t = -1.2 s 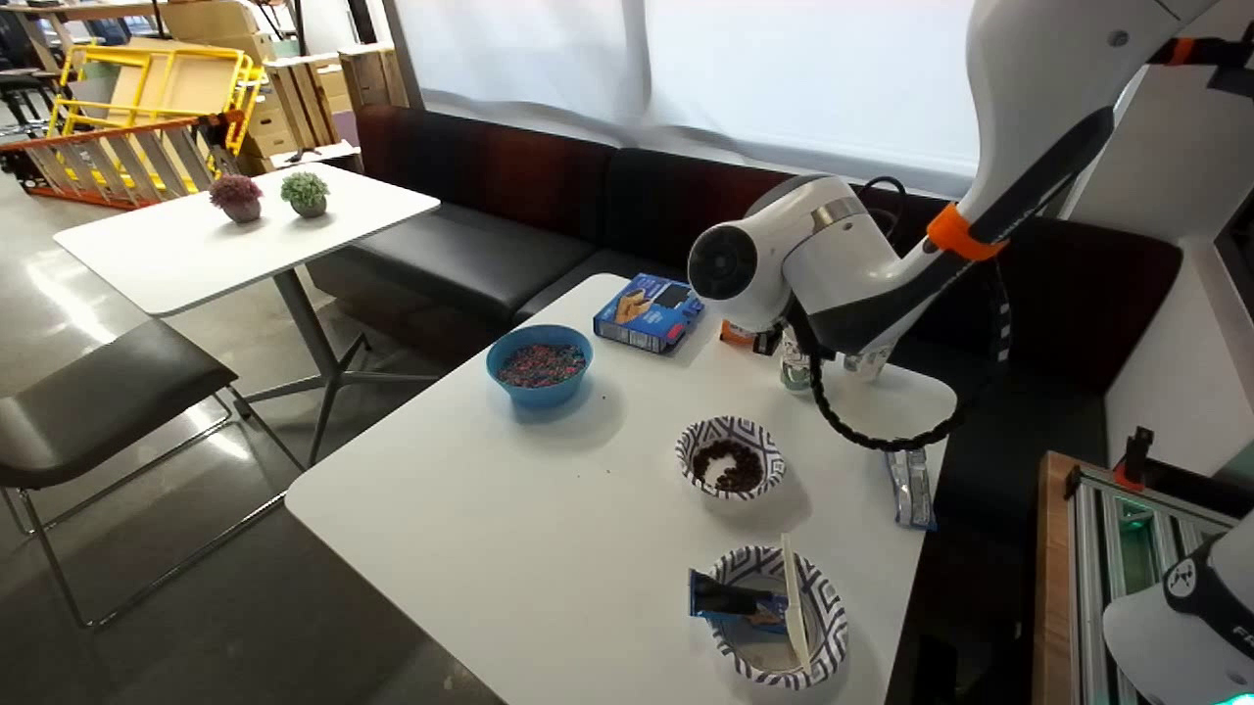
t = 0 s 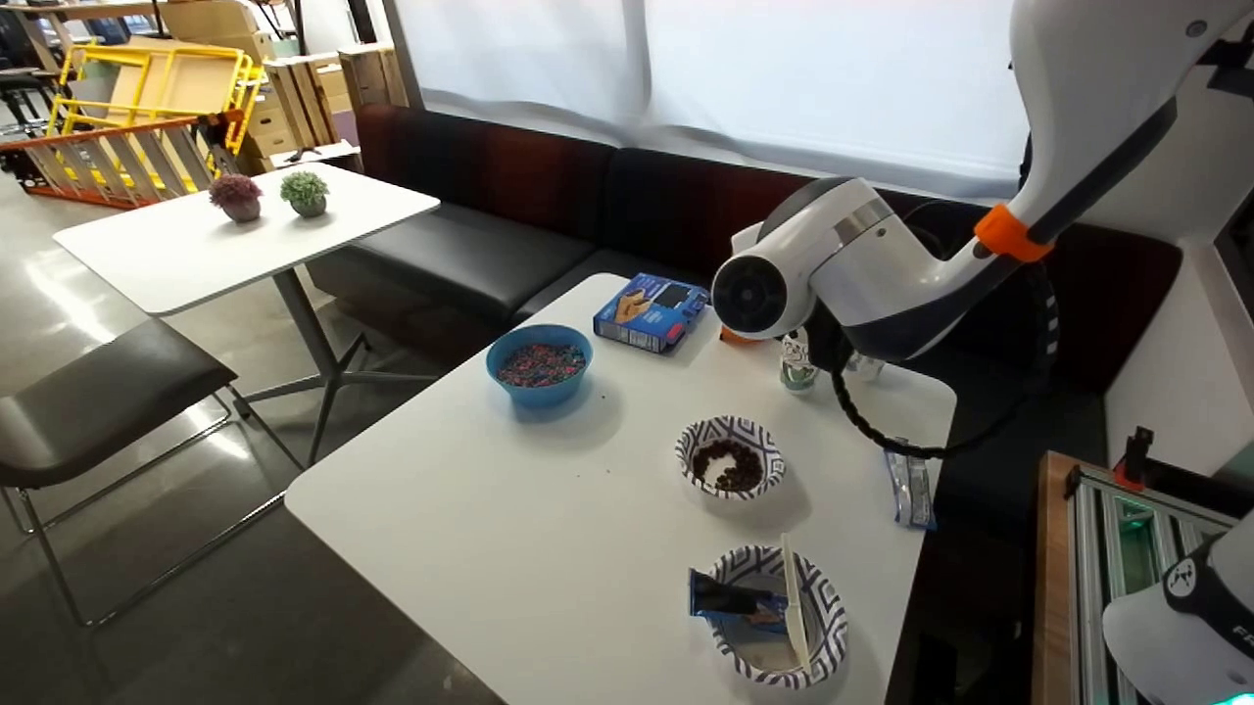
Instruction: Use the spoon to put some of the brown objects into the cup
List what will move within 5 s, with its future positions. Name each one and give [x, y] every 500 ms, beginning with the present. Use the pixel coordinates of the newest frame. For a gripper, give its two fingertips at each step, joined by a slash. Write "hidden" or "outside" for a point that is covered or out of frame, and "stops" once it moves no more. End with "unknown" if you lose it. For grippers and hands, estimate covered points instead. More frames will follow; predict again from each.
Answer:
cream plastic spoon: hidden hidden hidden hidden hidden [697, 397] [660, 412] [625, 429] hidden hidden hidden
gripper: [801, 290]/[798, 297] [808, 257]/[804, 265] [783, 214]/[782, 225] [744, 244]/[748, 255] [708, 310]/[716, 318] [674, 384]/[684, 389] [656, 386]/[666, 391] [592, 429]/[603, 432] [578, 472]/[589, 473] [587, 490]/[597, 490] [590, 498]/[600, 497]

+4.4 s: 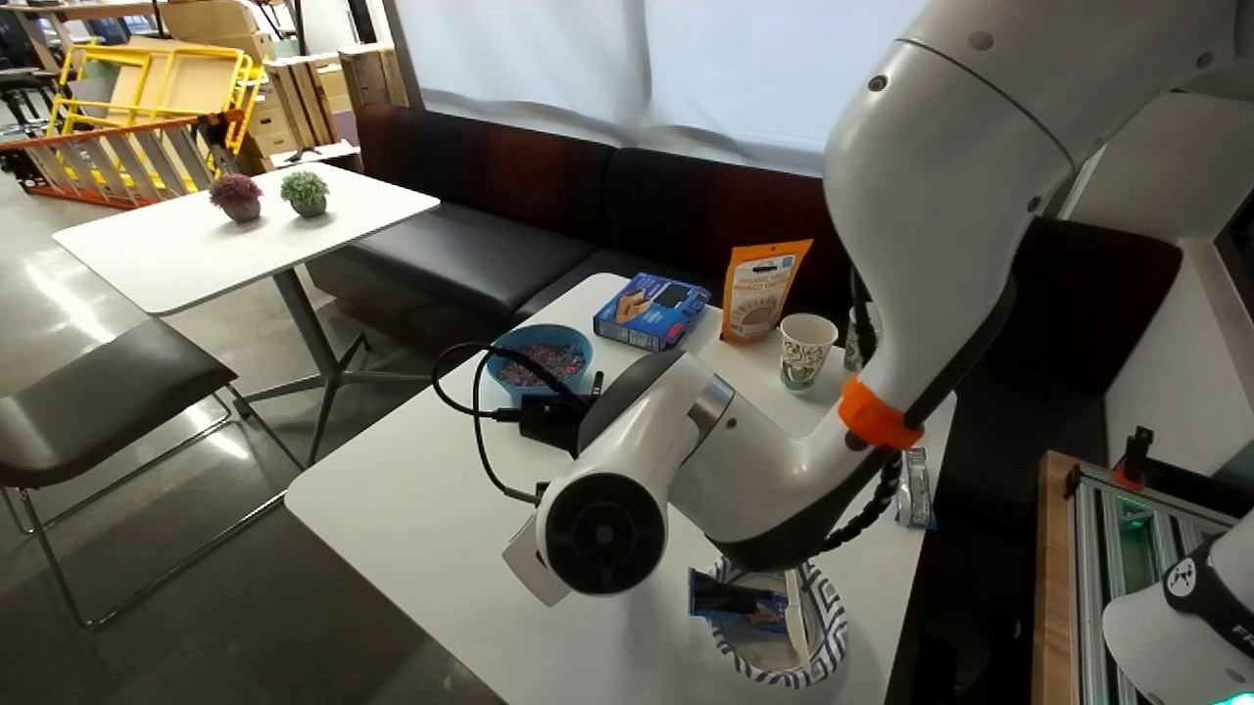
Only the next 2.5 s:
gripper: [586, 489]/[596, 489] [590, 496]/[599, 496] [589, 500]/[598, 499] [583, 501]/[625, 493] [629, 507]/[699, 487] [681, 511]/[755, 497]

